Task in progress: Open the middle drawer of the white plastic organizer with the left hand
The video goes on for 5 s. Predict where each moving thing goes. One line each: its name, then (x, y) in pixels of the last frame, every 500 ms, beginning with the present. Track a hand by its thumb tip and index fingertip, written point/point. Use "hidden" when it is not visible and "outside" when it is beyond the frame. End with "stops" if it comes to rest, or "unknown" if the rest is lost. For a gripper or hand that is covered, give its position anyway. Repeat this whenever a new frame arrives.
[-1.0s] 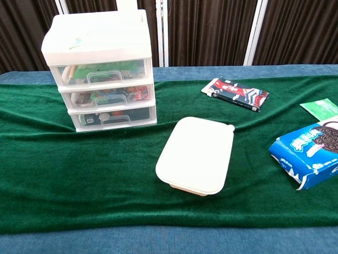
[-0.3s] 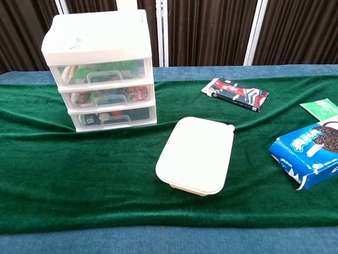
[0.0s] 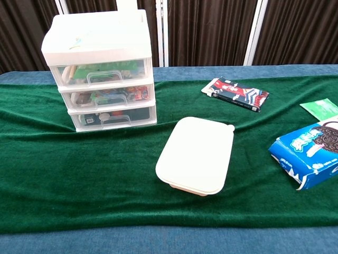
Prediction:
left robot hand: outside (26, 134)/(46, 102) (74, 109)/(87, 89) (97, 99)/(104, 82) (109, 94)/(114, 79) (115, 93)/(119, 80) (118, 94)/(122, 79) (121, 98)/(126, 82) (120, 102)/(126, 84) (114, 110)/(124, 90) (99, 110)/(117, 88)

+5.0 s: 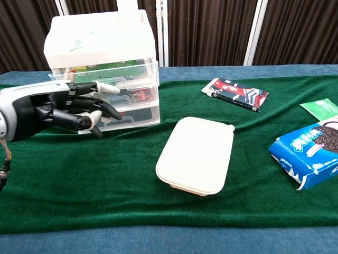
clear drawer with green packets: (105, 75) (105, 75) (105, 75) (105, 75) (105, 75) (106, 77) (108, 82) (110, 84) (110, 86) stops
left robot hand: (101, 112)/(120, 92) (66, 79)/(82, 39) (71, 84)/(91, 53) (83, 77)/(103, 60) (84, 79)/(101, 66) (86, 83)/(104, 78) (89, 85)/(107, 87) (92, 90)/(113, 91) (93, 93)/(113, 95) (93, 95)/(114, 97) (93, 96)/(115, 97)

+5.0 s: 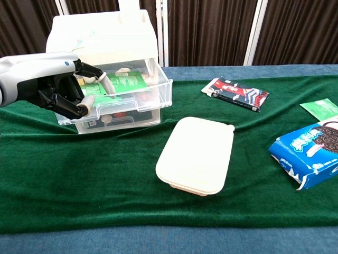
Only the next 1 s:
left robot hand: (93, 96)/(115, 97) (91, 88)/(116, 82) (72, 74)/(95, 43)

